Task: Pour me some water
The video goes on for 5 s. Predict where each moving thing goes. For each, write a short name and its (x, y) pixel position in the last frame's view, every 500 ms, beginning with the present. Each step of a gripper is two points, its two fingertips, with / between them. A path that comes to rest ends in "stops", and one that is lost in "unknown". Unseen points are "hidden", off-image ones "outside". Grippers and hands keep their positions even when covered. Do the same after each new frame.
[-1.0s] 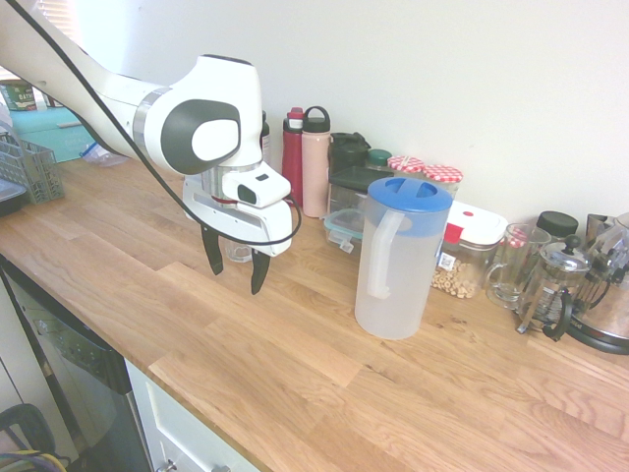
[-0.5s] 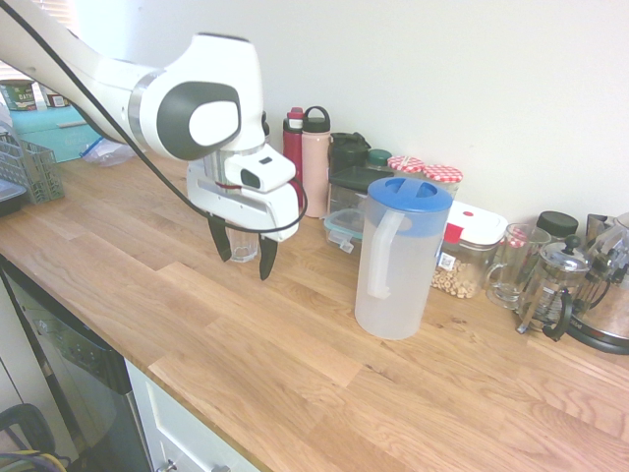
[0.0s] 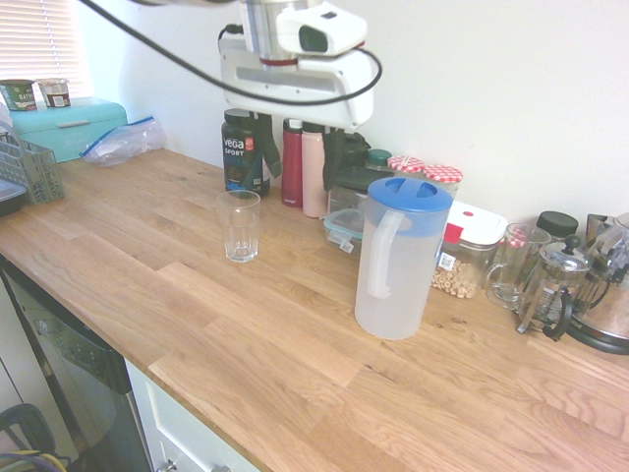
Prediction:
translucent pitcher with blue lid: (399, 258) (399, 258) (399, 258) (400, 258) (400, 259) (394, 241) (388, 220) (353, 202) (294, 194) (266, 202) (266, 221)
gripper: (331, 182)/(284, 169) (389, 215)/(337, 196) (414, 243)/(362, 224) (416, 254)/(366, 235) (403, 254)/(373, 242) (394, 250)/(382, 246) (396, 224)/(391, 222) (343, 177)/(338, 177) (290, 158)/(285, 158) (256, 159)/(251, 160) (259, 168)/(254, 169)

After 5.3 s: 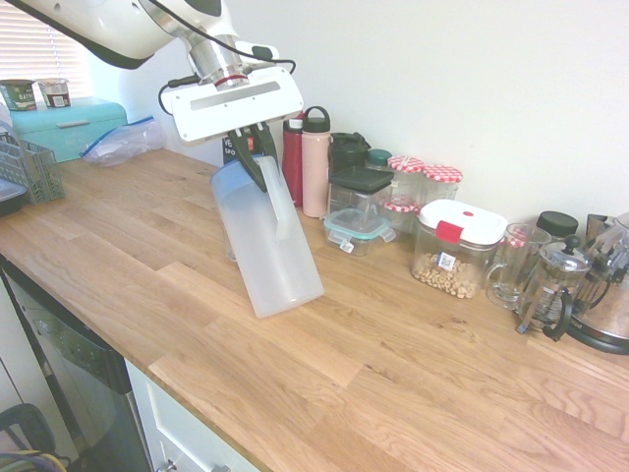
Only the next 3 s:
translucent pitcher with blue lid: (266, 234) (269, 234) (267, 228) (284, 214) (326, 202) (382, 236) (395, 243)
gripper: (272, 180)/(267, 181) (274, 182)/(270, 184) (276, 181)/(271, 183) (301, 162)/(296, 163) (346, 172)/(340, 172) (387, 218)/(382, 217) (382, 232)/(378, 231)

